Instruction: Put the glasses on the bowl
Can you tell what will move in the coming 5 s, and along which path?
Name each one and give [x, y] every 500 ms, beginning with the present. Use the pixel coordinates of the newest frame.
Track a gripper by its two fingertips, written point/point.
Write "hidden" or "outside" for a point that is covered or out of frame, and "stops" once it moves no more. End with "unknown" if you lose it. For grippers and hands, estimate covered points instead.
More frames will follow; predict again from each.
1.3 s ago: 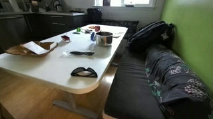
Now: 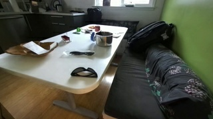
black sunglasses: [84, 72] [84, 72] [84, 72] [84, 72] [84, 72] [84, 72] [86, 68] [82, 54] [78, 43] [63, 32] [59, 30]
gripper: [36, 13]/[35, 13] [57, 17]/[58, 17] [72, 58]/[78, 50] [75, 66]/[81, 58] [82, 67]/[86, 58] [85, 72]/[87, 65] [86, 68]/[87, 66] [82, 51]/[82, 50] [79, 45]/[79, 45] [63, 33]/[63, 32] [63, 33]/[62, 32]

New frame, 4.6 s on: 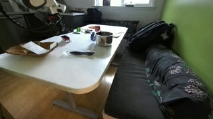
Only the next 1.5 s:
black sunglasses: [60, 30] [59, 30] [66, 33] [67, 35]

